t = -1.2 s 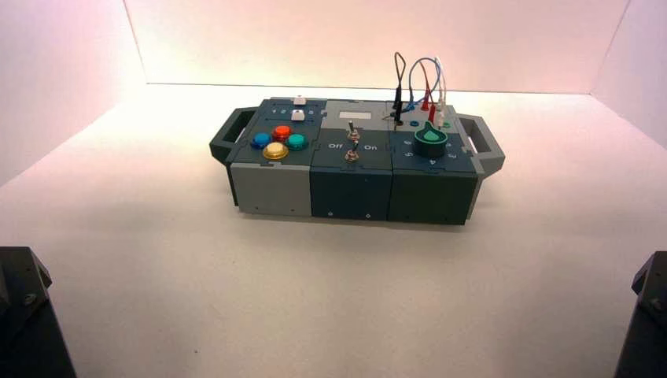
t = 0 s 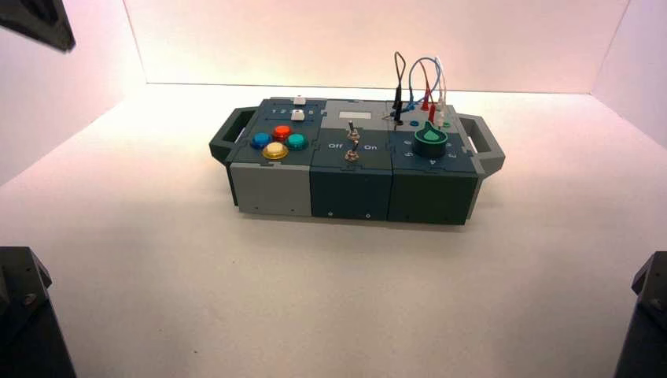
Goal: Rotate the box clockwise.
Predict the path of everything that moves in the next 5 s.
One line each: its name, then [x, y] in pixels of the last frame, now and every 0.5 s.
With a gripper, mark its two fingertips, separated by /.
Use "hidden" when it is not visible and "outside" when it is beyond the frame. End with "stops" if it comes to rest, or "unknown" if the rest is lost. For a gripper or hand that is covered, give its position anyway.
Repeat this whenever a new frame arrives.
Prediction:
grey and blue control box: [354, 159] [354, 159] [354, 159] [354, 159] [357, 157] [363, 153] [372, 148] [376, 148] [374, 151] [371, 153] [368, 154]
robot's left gripper: [43, 41]/[44, 41] [127, 83]/[128, 83] [175, 119]/[175, 119] [203, 150]/[203, 150] [217, 154]/[217, 154] [236, 145]/[237, 145] [255, 119]/[255, 119] [266, 106]/[266, 106] [269, 95]/[269, 95] [277, 95]/[277, 95] [283, 89]/[283, 89]
robot's right gripper: outside [513, 44]/[514, 44] [480, 71]/[481, 71] [475, 90]/[476, 90] [472, 111]/[473, 111] [475, 115]/[476, 115] [487, 125]/[487, 125] [495, 139]/[496, 139] [489, 153]/[489, 153] [487, 160]/[487, 160] [468, 180]/[468, 180]

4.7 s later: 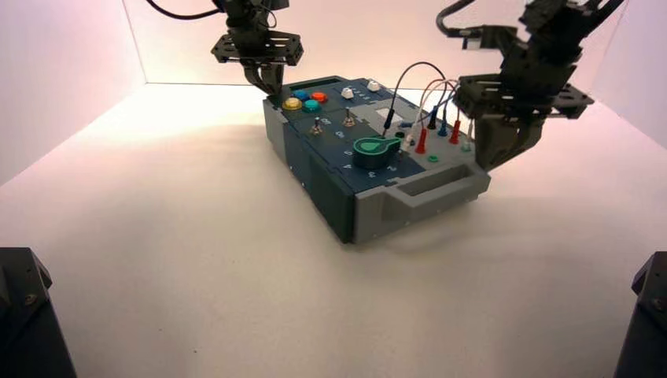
grey and blue control box: [369, 154] [367, 154] [366, 155] [366, 155] [365, 155] [362, 155] [355, 155] [347, 157] stops
robot's left gripper: [280, 93]/[280, 93] [284, 88]/[284, 88] [267, 84]/[268, 84] [245, 104]/[245, 104] [262, 109]/[263, 109] [268, 110]/[268, 110] [278, 99]/[278, 99] [293, 96]/[293, 96] [295, 97]/[295, 97] [283, 57]/[283, 57] [231, 23]/[231, 23]
robot's right gripper: [482, 170]/[482, 170] [465, 181]/[465, 181] [484, 176]/[485, 176] [488, 143]/[489, 143] [483, 148]/[484, 148] [469, 165]/[470, 165] [448, 177]/[448, 177] [435, 182]/[435, 182] [434, 182]/[434, 182] [450, 126]/[451, 126] [488, 57]/[489, 57]

